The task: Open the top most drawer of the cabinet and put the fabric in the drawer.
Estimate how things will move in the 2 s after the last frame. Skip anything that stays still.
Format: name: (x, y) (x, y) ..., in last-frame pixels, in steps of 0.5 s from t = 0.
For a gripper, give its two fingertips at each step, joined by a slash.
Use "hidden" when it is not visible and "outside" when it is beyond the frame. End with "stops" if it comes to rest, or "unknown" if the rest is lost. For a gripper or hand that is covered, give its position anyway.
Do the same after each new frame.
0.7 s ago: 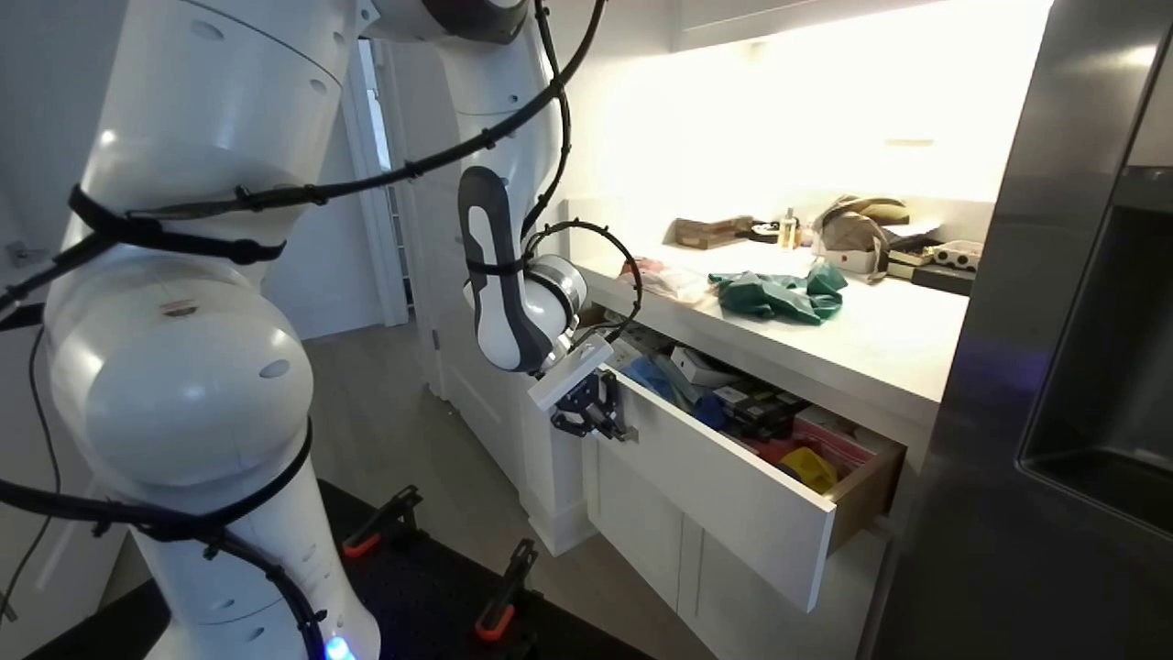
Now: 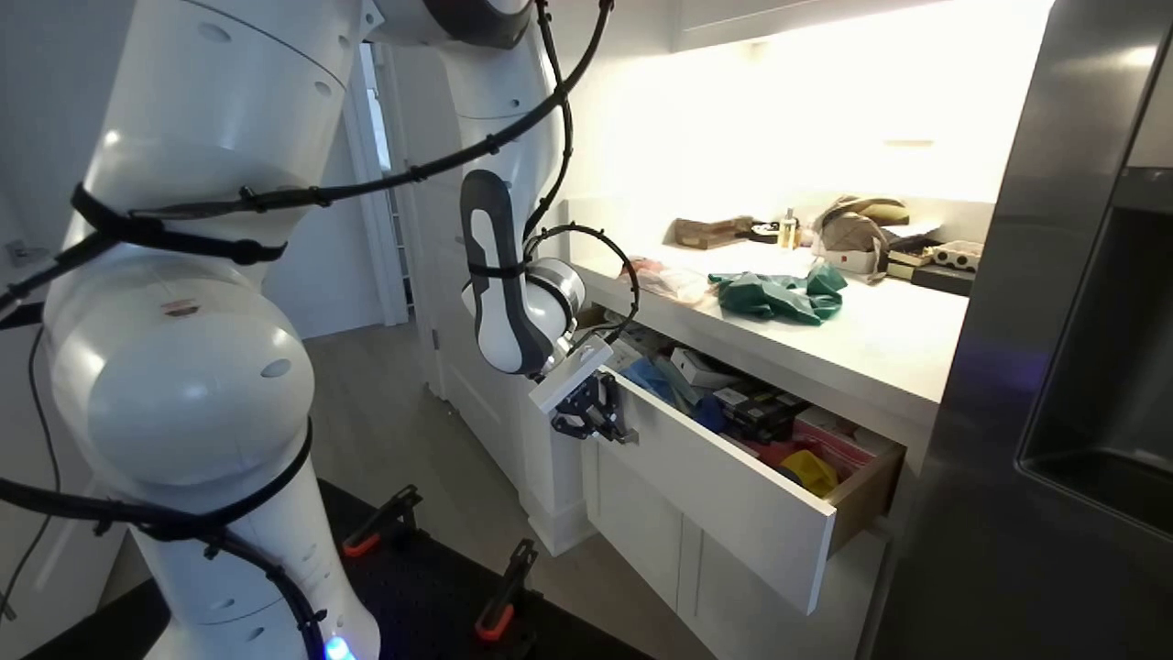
white cabinet drawer: (739, 446) (727, 451) (700, 464) (693, 467) (704, 464)
gripper: (614, 433)/(608, 439) (601, 437)/(595, 442) (568, 452)/(562, 458) (561, 456)/(542, 472) (569, 452)/(545, 471)

